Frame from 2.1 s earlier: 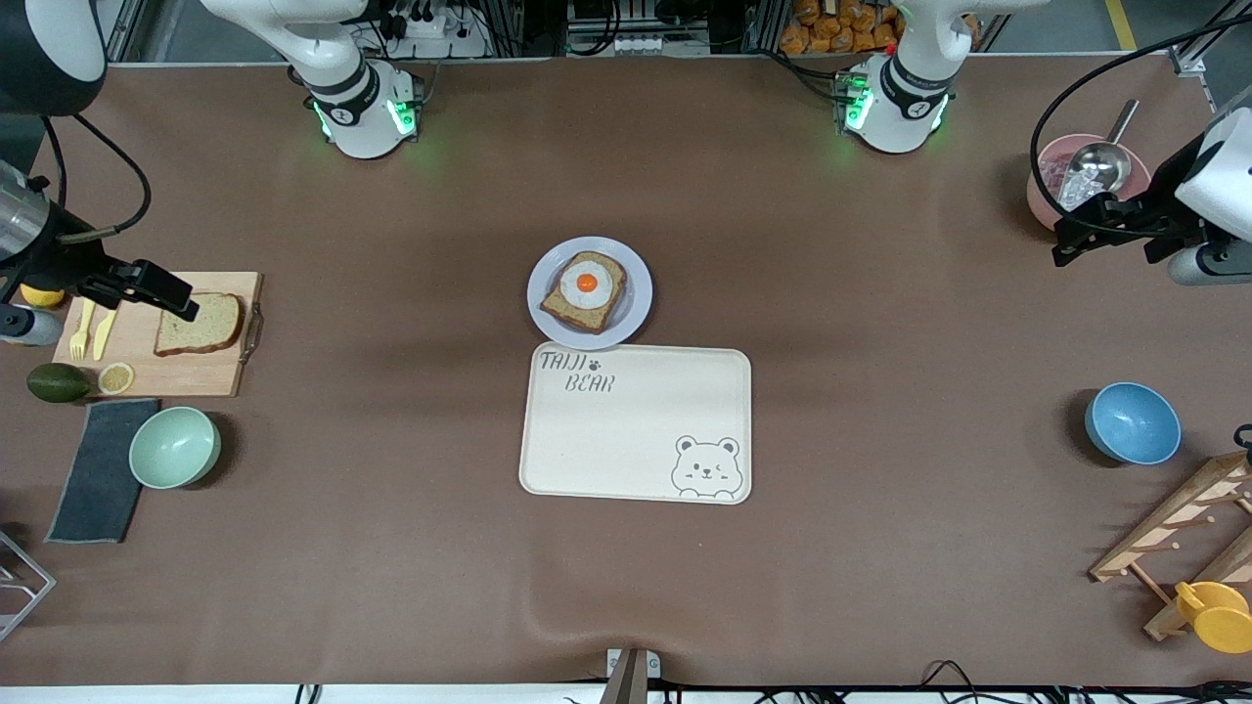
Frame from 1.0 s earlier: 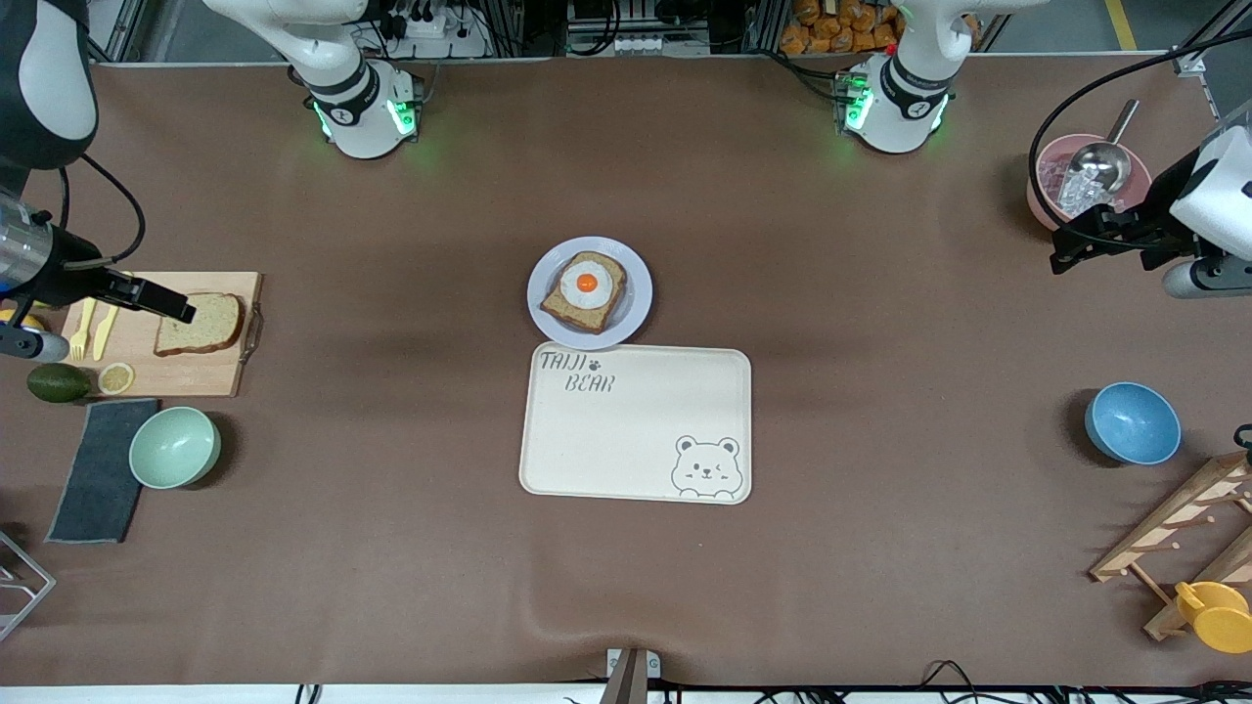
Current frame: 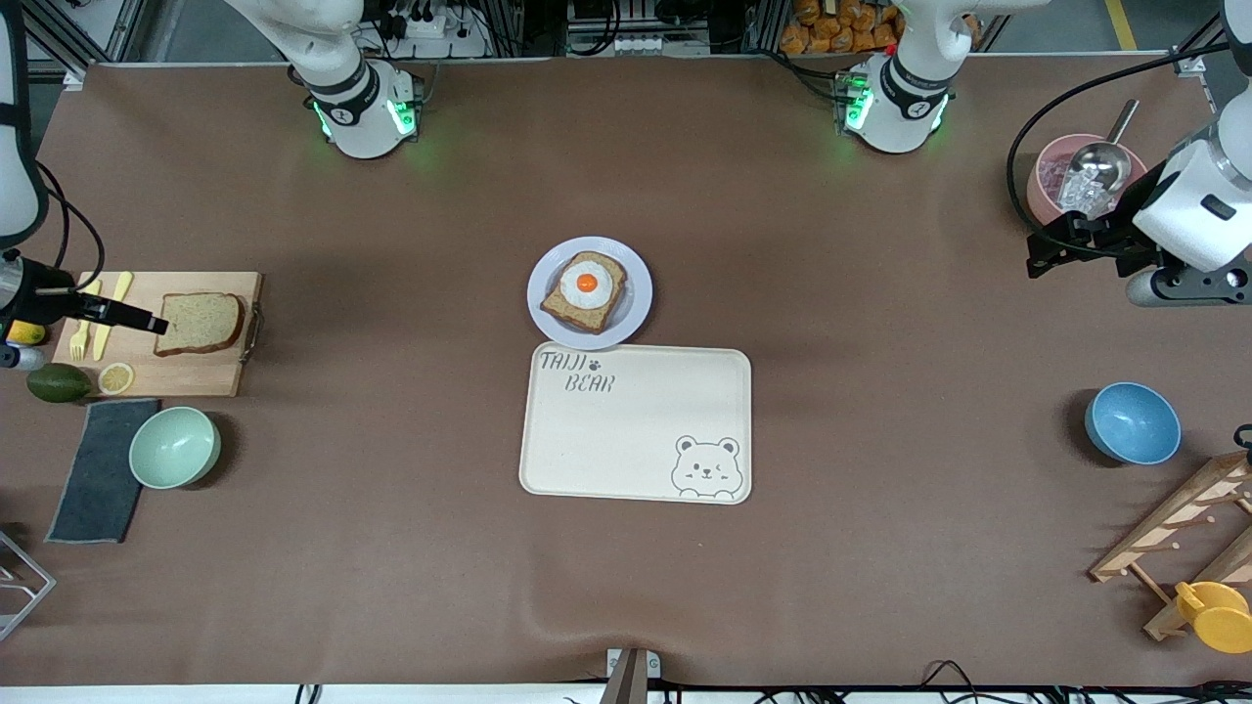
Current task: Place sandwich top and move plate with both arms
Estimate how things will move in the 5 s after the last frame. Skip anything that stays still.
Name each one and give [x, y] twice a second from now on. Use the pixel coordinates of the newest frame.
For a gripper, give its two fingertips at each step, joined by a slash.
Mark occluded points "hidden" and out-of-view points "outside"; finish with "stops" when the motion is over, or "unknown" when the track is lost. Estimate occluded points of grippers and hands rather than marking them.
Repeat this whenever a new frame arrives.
plain bread slice: [200, 323] [200, 323] [200, 323] [200, 323] [200, 323] [200, 323] [200, 324] [197, 327] [212, 329] [269, 332] [337, 333]
robot's right gripper: [122, 319]/[165, 328] [125, 323]/[161, 328] [128, 331]/[159, 329] [138, 334]/[164, 329] [147, 330]/[167, 324] [155, 329]/[172, 325] [167, 329]/[170, 328] [160, 333]/[162, 332] [165, 332]/[167, 331] [222, 339]/[225, 338] [306, 342]/[308, 341]

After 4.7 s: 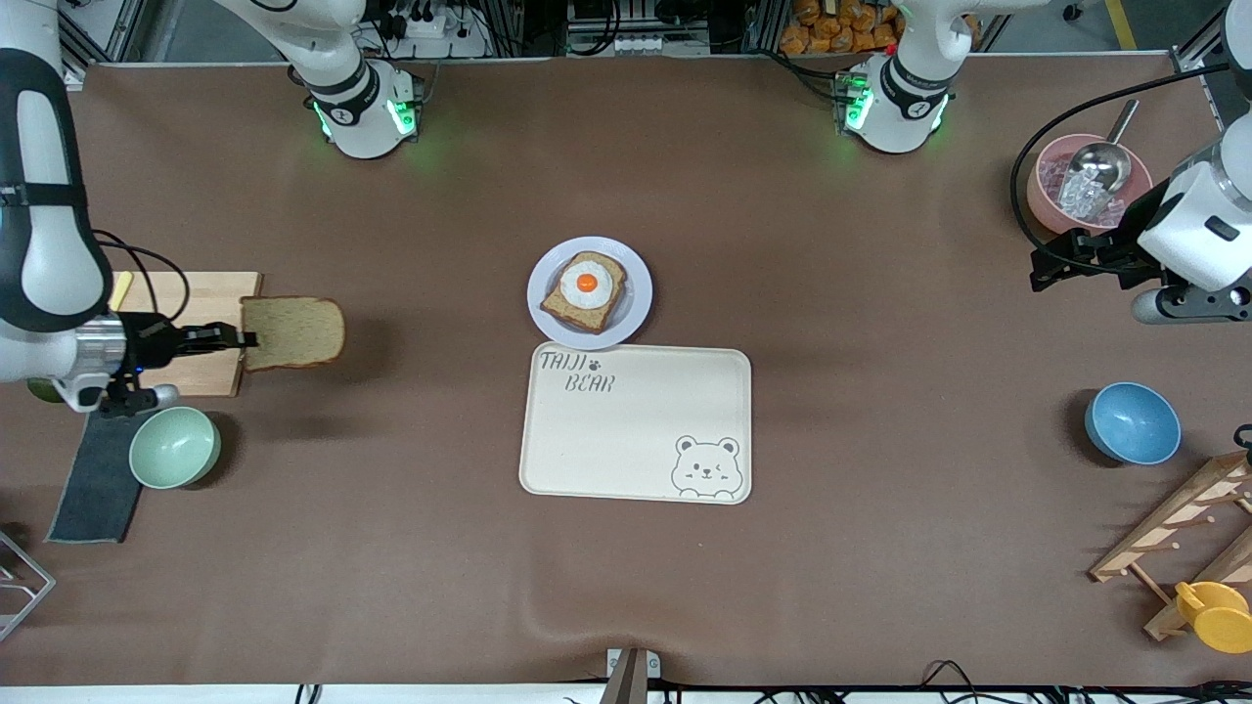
plain bread slice: [291, 332] [367, 334] [455, 325] [513, 303] [564, 287] [589, 281] stops
robot's left gripper: [1036, 285]/[1117, 282] [1034, 285]/[1114, 282] [1028, 285]/[1107, 284] [1028, 287]/[1107, 285] [1028, 290]/[1106, 288] [1025, 293]/[1104, 291] [1021, 295]/[1099, 294] [1019, 296]/[1097, 295] [1017, 297]/[1094, 296] [988, 303]/[1059, 304] [903, 316]/[956, 322]
robot's right gripper: [253, 340]/[256, 339] [333, 340]/[336, 339] [420, 331]/[422, 330] [476, 306]/[479, 305] [529, 288]/[531, 287] [554, 282]/[556, 281] [554, 278]/[556, 278] [546, 280]/[559, 279] [538, 281]/[563, 279] [505, 299]/[543, 298] [424, 322]/[463, 320]

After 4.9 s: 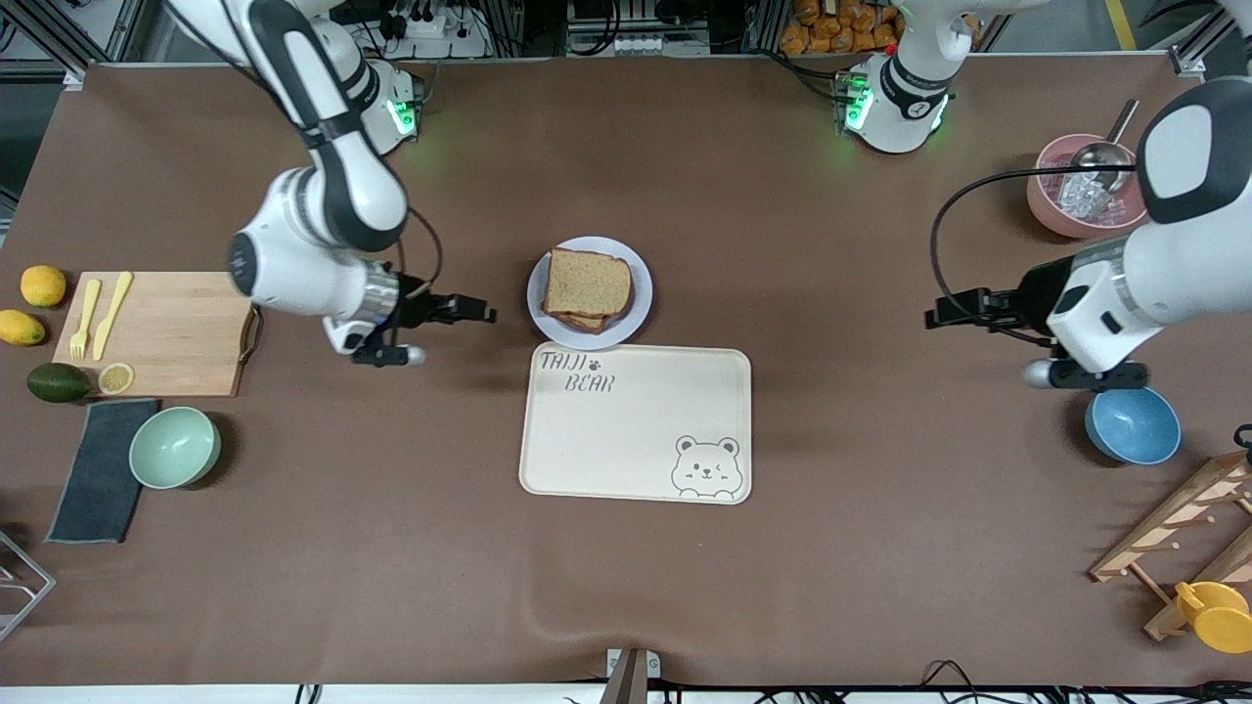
robot's left gripper: [930, 321]/[988, 324] [848, 302]/[889, 315] [736, 292]/[768, 300] [684, 280]/[706, 288] [658, 277]/[675, 285] [645, 276]/[658, 285] [635, 286]/[645, 294] [633, 285]/[634, 287] [629, 284]/[629, 285] [615, 280]/[616, 281] [615, 290]/[615, 291]
robot's right gripper: [456, 316]/[494, 315] [363, 330]/[400, 329] [260, 330]/[301, 324] [156, 330]/[208, 318] [69, 308]/[132, 288] [144, 290]/[210, 295] [118, 305]/[186, 314] [114, 289]/[181, 300] [87, 296]/[154, 310] [80, 293]/[147, 307] [77, 288]/[144, 303]

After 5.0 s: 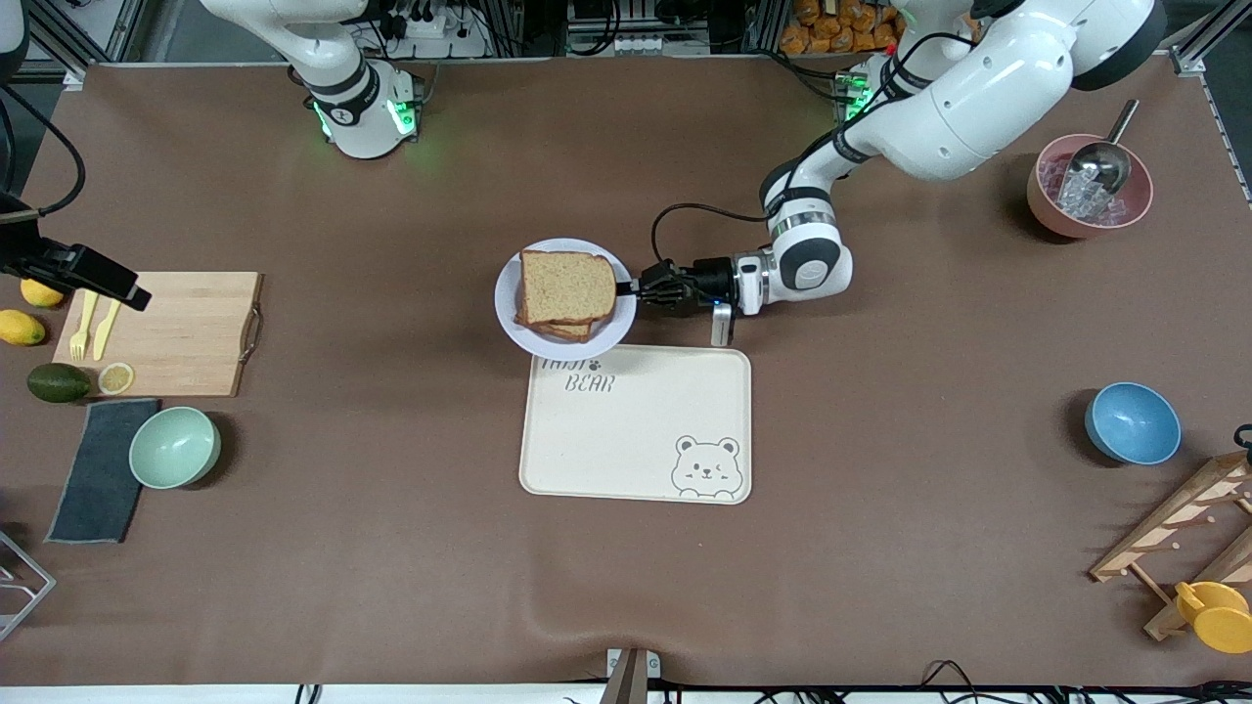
plain bread slice: [567, 287] [586, 328] [629, 388] [660, 419] stops
round white plate: [565, 299] [584, 339] [627, 396] [660, 423] stops
toast with fried egg: [561, 299] [580, 339] [623, 396] [656, 425] stops
robot's left gripper: [616, 291]/[616, 292] [635, 326]/[635, 327] [682, 377]/[682, 378] [709, 403]/[709, 403] [711, 404]/[711, 404] [710, 404]/[712, 406] [704, 401]/[712, 408] [703, 401]/[713, 408] [706, 408]/[715, 411] [703, 410]/[714, 412] [710, 409]/[726, 410]

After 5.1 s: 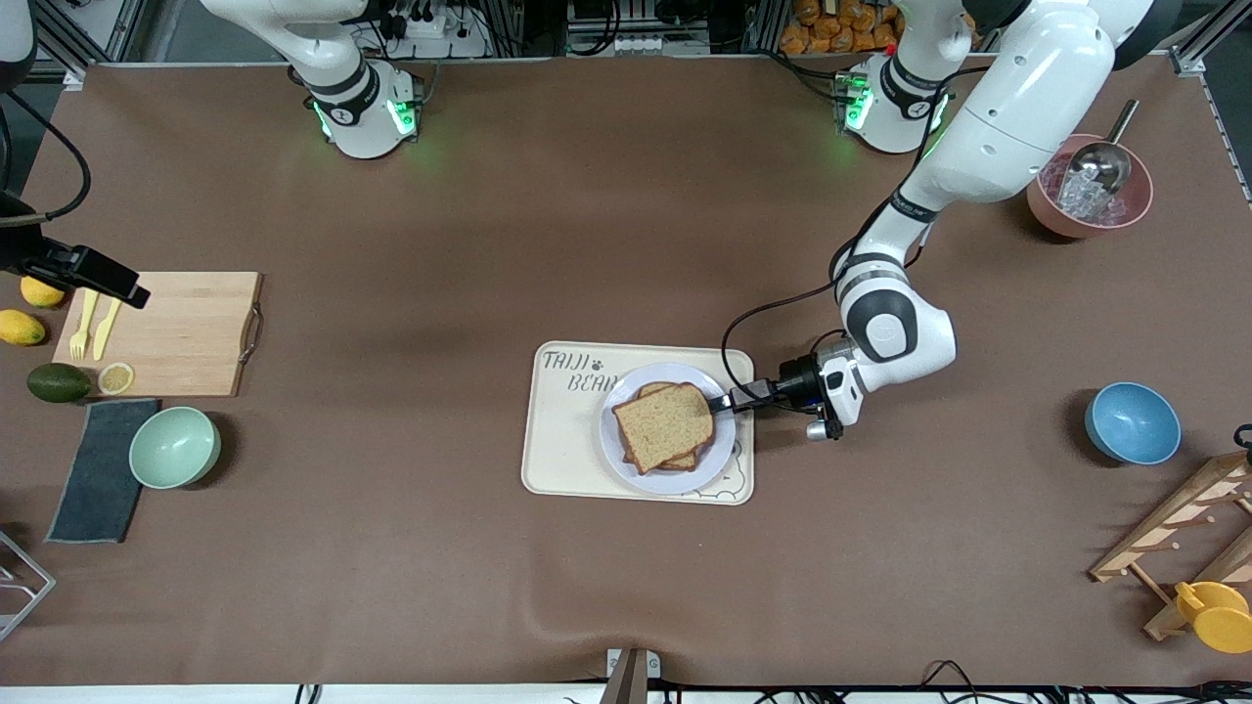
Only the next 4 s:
robot's left gripper: [710, 409]/[727, 409] [720, 404]/[743, 404] [746, 416]/[780, 416] [800, 430]/[842, 430] [854, 405]/[912, 411] [949, 358]/[1023, 363] [1021, 306]/[1101, 308] [1044, 265]/[1128, 265] [1050, 254]/[1133, 253]

